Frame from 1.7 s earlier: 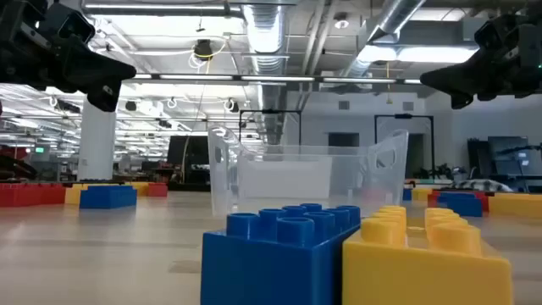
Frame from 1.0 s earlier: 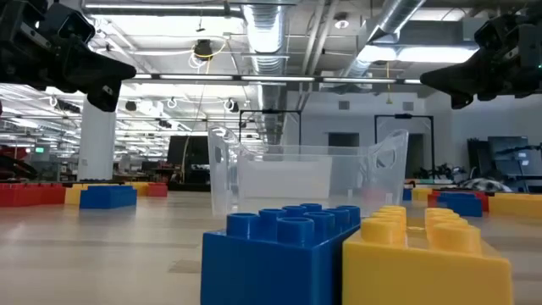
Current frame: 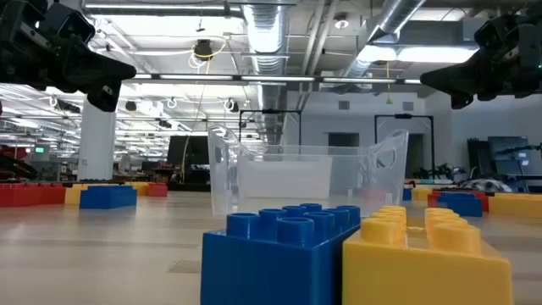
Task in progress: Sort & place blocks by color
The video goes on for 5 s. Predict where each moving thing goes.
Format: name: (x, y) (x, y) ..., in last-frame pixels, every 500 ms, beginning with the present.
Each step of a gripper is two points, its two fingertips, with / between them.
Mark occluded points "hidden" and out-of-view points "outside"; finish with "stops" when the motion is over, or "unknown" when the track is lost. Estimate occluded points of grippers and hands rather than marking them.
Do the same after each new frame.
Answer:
robot's left gripper: (133, 74)/(133, 74) (133, 74)/(133, 74) (133, 74)/(133, 74) (133, 74)/(133, 74) (133, 74)/(133, 74) (134, 73)/(134, 73) (136, 71)/(136, 71) (140, 46)/(140, 46) (136, 36)/(136, 36) (132, 33)/(132, 33) (133, 43)/(133, 43)

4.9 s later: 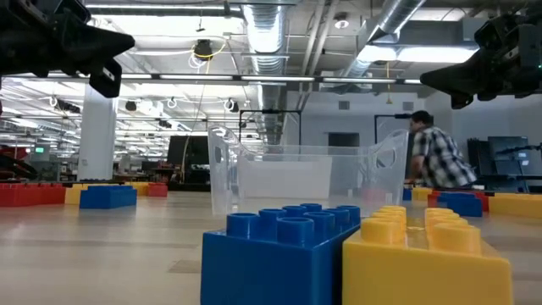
yellow building block: (86, 193) (86, 193) (86, 193) (86, 193) (86, 193) (86, 193) (86, 193) (85, 193) (95, 185) (169, 146) (244, 107)
robot's left gripper: (132, 42)/(132, 42) (133, 42)/(133, 42) (148, 81)/(148, 81) (186, 101)/(186, 99) (142, 162)/(150, 161) (112, 168)/(128, 169) (107, 172)/(133, 168) (92, 198)/(116, 202) (119, 196)/(126, 198) (217, 120)/(222, 116) (251, 100)/(255, 96)

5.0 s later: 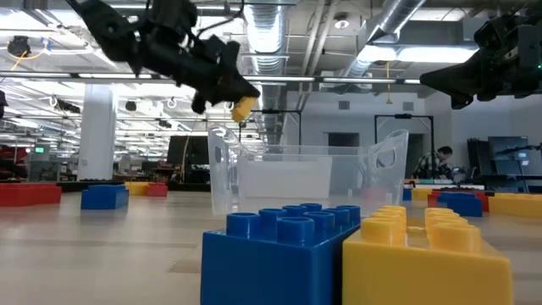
robot's left gripper: (251, 100)/(255, 96) (282, 127)/(290, 120) (281, 106)/(289, 98) (259, 53)/(262, 45) (248, 39)/(248, 29) outside (225, 42)/(227, 34) (220, 35)/(222, 27) (215, 44)/(217, 37) stops
robot's right gripper: (421, 83)/(420, 84) (422, 83)/(420, 84) (422, 83)/(420, 84) (422, 83)/(420, 84) (421, 68)/(420, 70) (422, 47)/(421, 49) (417, 54)/(417, 56) (407, 86)/(409, 89) (406, 119)/(418, 123) (411, 151)/(430, 153) (413, 177)/(434, 179)

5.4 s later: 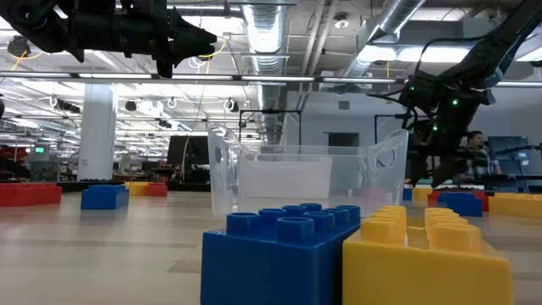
red building block: (379, 196) (379, 196) (379, 196) (379, 196) (379, 196) (379, 196) (379, 196) (379, 196) (379, 196) (398, 160) (427, 108)
robot's right gripper: (412, 185)/(433, 187) (408, 185)/(429, 187) (382, 164)/(400, 167) (370, 169)/(388, 172) (360, 190)/(378, 191) (362, 186)/(380, 188) (376, 182)/(395, 180) (379, 203)/(398, 199) (379, 198)/(395, 197) (384, 166)/(391, 167) (521, 69)/(513, 86)

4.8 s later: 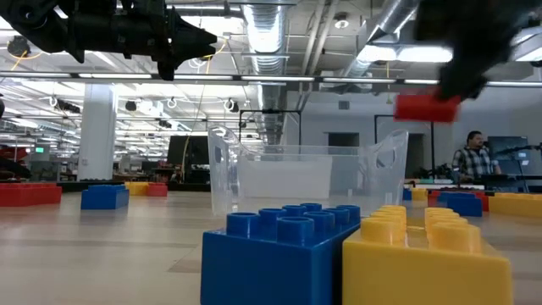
robot's left gripper: (214, 49)/(215, 40) (214, 49)/(215, 40) (214, 49)/(215, 40) (214, 48)/(215, 39) (214, 48)/(215, 39) (214, 48)/(215, 39) (214, 48)/(215, 39) (214, 53)/(215, 45) (208, 82)/(209, 76) (142, 139)/(134, 133) (128, 174)/(104, 173)
robot's right gripper: (437, 102)/(435, 111) outside outside outside (521, 35)/(514, 95) (416, 118)/(435, 139) (379, 135)/(398, 143) (379, 173)/(399, 174) (361, 148)/(380, 152) (337, 110)/(355, 117) (337, 109)/(354, 116)

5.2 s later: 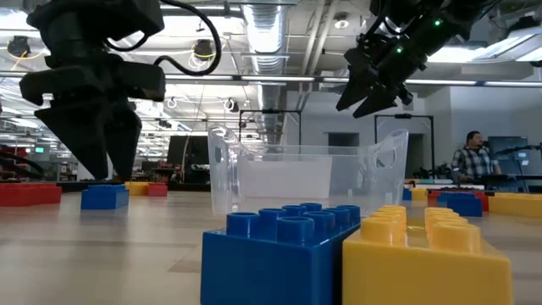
blue building block: (105, 197) (105, 197) (169, 135) (232, 73) (247, 101) (249, 153) (251, 194) stops
robot's left gripper: (129, 178)/(106, 176) (122, 205)/(95, 212) (187, 89)/(181, 84) (243, 52)/(243, 36) (279, 111)/(281, 91) (254, 28)/(252, 9) (210, 13)/outside (213, 38)/(217, 22) (213, 40)/(217, 23) (212, 53)/(218, 40) (211, 59)/(217, 48)
robot's right gripper: (337, 109)/(354, 116) (337, 110)/(355, 117) (337, 109)/(354, 117) (326, 80)/(342, 91) (326, 82)/(342, 93) (333, 92)/(348, 101) (336, 96)/(352, 104) (344, 112)/(363, 119) (357, 126)/(376, 132) (365, 165)/(386, 165) (389, 160)/(410, 158)

